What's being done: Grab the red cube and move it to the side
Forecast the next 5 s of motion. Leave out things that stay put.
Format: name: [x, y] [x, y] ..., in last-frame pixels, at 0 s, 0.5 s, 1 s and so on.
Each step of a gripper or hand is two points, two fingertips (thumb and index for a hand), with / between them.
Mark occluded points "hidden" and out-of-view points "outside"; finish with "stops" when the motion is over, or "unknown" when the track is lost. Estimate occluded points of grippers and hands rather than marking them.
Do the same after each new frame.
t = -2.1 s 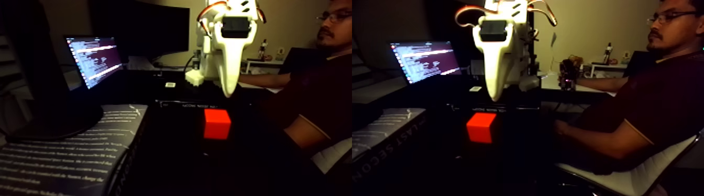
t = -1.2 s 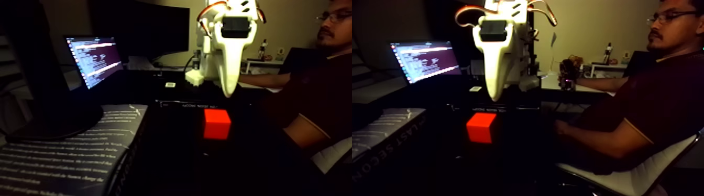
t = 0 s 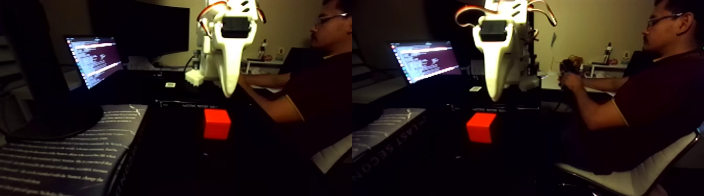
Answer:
white robot gripper: [228, 94]/[230, 96] [228, 94]/[230, 96] [227, 97]/[228, 100] [225, 94]/[227, 94] [224, 81]/[231, 80] [218, 78]/[239, 78] [209, 82]/[248, 83] [199, 86]/[257, 89] [193, 99]/[251, 102] [191, 112]/[249, 119] [190, 119]/[251, 128]
human hand on the left: [232, 76]/[225, 74] [232, 76]/[225, 74] [232, 74]/[225, 73] [231, 71]/[224, 70] [228, 65]/[221, 63] [226, 59]/[220, 57] [225, 56]/[219, 54] stops
human hand on the right: [238, 77]/[231, 77] [238, 77]/[231, 77] [238, 77]/[231, 77] [238, 74]/[231, 74] [238, 69]/[231, 66] [237, 65]/[232, 62] [237, 65]/[231, 62] [237, 66]/[230, 63] [236, 69]/[230, 66] stops

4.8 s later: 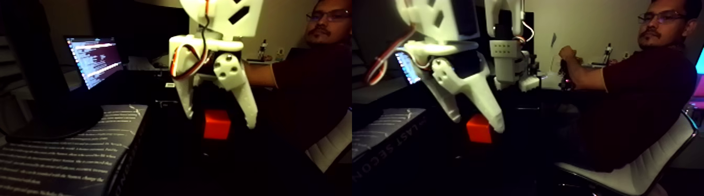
red cube: [217, 124] [217, 124] [217, 124] [217, 124] [213, 125] [204, 125] [199, 121] [186, 101] [151, 66] [131, 32] [118, 57]
white robot gripper: [190, 118]/[251, 127] [190, 121]/[250, 130] [188, 124]/[248, 134] [189, 125]/[246, 132] [185, 124]/[232, 131] [186, 124]/[221, 127] [187, 120]/[215, 121] [176, 101]/[204, 103] [147, 68]/[171, 73] [130, 33]/[143, 41] [118, 60]/[122, 68]
human hand on the right: [236, 73]/[230, 71] [236, 74]/[230, 72] [236, 74]/[230, 72] [236, 74]/[230, 72] [235, 74]/[229, 72] [235, 74]/[229, 72] [235, 73]/[229, 71] [236, 67]/[229, 65] [236, 57]/[231, 55] [236, 54]/[230, 52] [235, 61]/[230, 58]

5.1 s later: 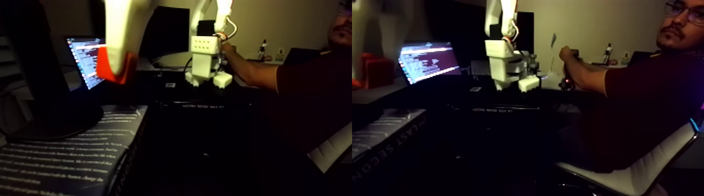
red cube: [116, 65] [112, 100] [107, 106] stops
white robot gripper: [116, 68]/[118, 77] [112, 103]/[113, 111] [107, 110]/[103, 118] [111, 110]/[114, 118] [118, 104]/[130, 116] [154, 71]/[177, 80] [192, 80]/[222, 82] [206, 84]/[222, 86] [218, 89]/[221, 91] stops
human hand on the left: [224, 46]/[220, 44] [223, 44]/[219, 42] [223, 43]/[219, 41] [223, 43]/[219, 41] [224, 44]/[219, 42] [226, 49]/[220, 48] [229, 58]/[223, 57] [231, 67]/[224, 66] [232, 75]/[225, 74] [228, 80]/[221, 79] [213, 90]/[205, 90]
human hand on the right: [235, 62]/[230, 60] [234, 69]/[229, 67] [234, 71]/[229, 69] [234, 71]/[229, 69] [235, 69]/[229, 66] [238, 59]/[232, 57] [239, 65]/[233, 62] [238, 70]/[232, 68] [238, 75]/[231, 74] stops

